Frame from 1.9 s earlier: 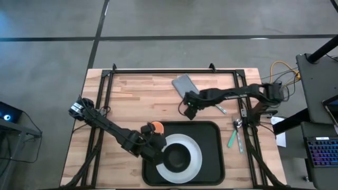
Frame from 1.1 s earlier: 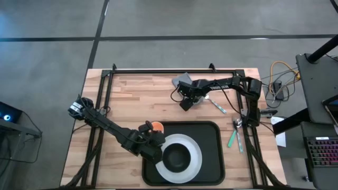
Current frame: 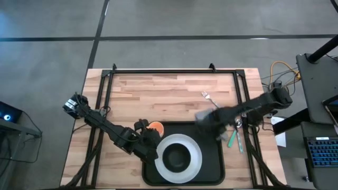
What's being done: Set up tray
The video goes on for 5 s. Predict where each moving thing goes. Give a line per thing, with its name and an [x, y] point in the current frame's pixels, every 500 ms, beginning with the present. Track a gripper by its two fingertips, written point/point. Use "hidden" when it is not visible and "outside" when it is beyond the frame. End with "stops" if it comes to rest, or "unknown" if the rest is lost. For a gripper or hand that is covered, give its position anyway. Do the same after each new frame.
gray napkin: [211, 125] [213, 143] [210, 150] stops
fork with patterned handle: [214, 102] [214, 102] [214, 102] [214, 102] [214, 102] [214, 102] [214, 102] [214, 102] [213, 103] [212, 103] [213, 113]
robot's right gripper: [217, 135]/[217, 135] [211, 155]/[211, 155] [207, 165]/[207, 165] [205, 168]/[209, 165] [202, 138]/[206, 136] [211, 112]/[215, 109] [211, 105]/[214, 103] [210, 105]/[213, 102] [211, 104]/[212, 103] [211, 104]/[211, 104] [211, 109]/[212, 109]

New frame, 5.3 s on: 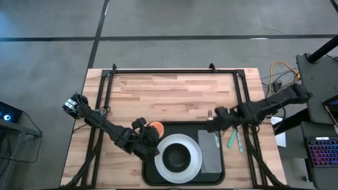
fork with patterned handle: [214, 129] [205, 149] [205, 154] stops
robot's right gripper: [212, 128]/[213, 128] [204, 149]/[204, 149] [204, 154]/[204, 154] [203, 152]/[204, 152] [203, 152]/[207, 151] [230, 140]/[235, 139] [241, 136]/[244, 136] [238, 138]/[241, 138] [235, 138]/[238, 138] [236, 136]/[239, 135] [236, 136]/[236, 135]

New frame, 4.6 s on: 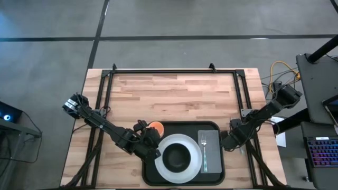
knife with patterned handle: [236, 136] [234, 138] [224, 145] [212, 151] [210, 151] stops
robot's right gripper: [236, 136]/[238, 135] [236, 136]/[236, 136] [222, 146]/[223, 146] [211, 150]/[212, 150] [208, 150]/[209, 150] [208, 151]/[210, 151] [216, 144]/[221, 144] [229, 136]/[235, 137] [224, 133]/[231, 134] [226, 133]/[233, 134] [228, 133]/[229, 133]

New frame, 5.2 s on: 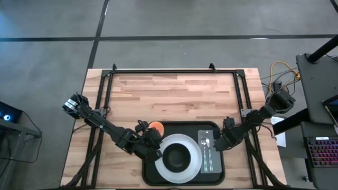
gray napkin: [210, 151] [205, 152] [199, 154] stops
fork with patterned handle: [204, 154] [200, 154] [193, 155] stops
knife with patterned handle: [209, 151] [205, 152] [199, 154] stops
spoon with green handle: [229, 135] [220, 140] [214, 145] [210, 147] [202, 152] stops
black tray: [183, 154] [178, 154] [171, 155] stops
white plate: [178, 158] [173, 159] [165, 160] stops
black bowl: [176, 158] [171, 158] [164, 159] stops
orange mug: [156, 129] [151, 130] [145, 131] stops
robot's left gripper: [160, 136]/[162, 141] [161, 136]/[163, 141] [161, 137]/[163, 142] [160, 137]/[163, 142] [160, 139]/[162, 144] [160, 140]/[162, 145] [160, 140]/[162, 145] [163, 140]/[165, 146] [173, 144]/[175, 150] [180, 150]/[180, 155] [179, 140]/[178, 144]
robot's right gripper: [228, 133]/[229, 133] [218, 141]/[219, 141] [217, 143]/[218, 143] [205, 148]/[206, 148] [203, 149]/[204, 149] [201, 152]/[203, 152] [201, 152]/[204, 152] [198, 137]/[199, 135] [195, 139]/[196, 136] [197, 135]/[196, 134] [219, 119]/[218, 118]

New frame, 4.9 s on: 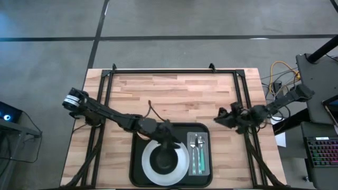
robot's left gripper: [182, 143]/[181, 147] [162, 125]/[161, 129] [153, 116]/[151, 120] [138, 113]/[135, 116] [135, 112]/[132, 115] [137, 113]/[135, 117] [138, 114]/[136, 118] [129, 110]/[126, 114] [127, 109]/[124, 113] [127, 109]/[124, 113] [130, 110]/[127, 114]
robot's right gripper: [215, 121]/[214, 120] [226, 119]/[224, 117] [225, 119]/[224, 117] [225, 119]/[223, 118] [225, 119]/[223, 118] [224, 120]/[223, 118] [224, 120]/[222, 118] [224, 120]/[223, 118] [223, 121]/[222, 119] [222, 121]/[221, 120] [219, 124]/[218, 122]

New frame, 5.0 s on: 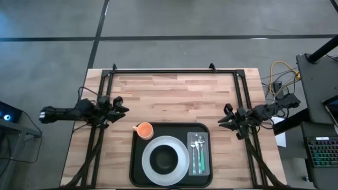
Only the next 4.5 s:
robot's left gripper: [130, 110]/[127, 114] [135, 113]/[133, 117] [139, 116]/[137, 120] [141, 118]/[140, 122] [141, 120]/[141, 123] stops
robot's right gripper: [219, 124]/[218, 122] [218, 125]/[217, 123] [218, 125]/[217, 123] [215, 113]/[215, 111] [215, 106]/[215, 104] [215, 103]/[215, 102] [215, 103]/[215, 101] [214, 109]/[214, 106] [216, 114]/[216, 112] [216, 116]/[216, 113]

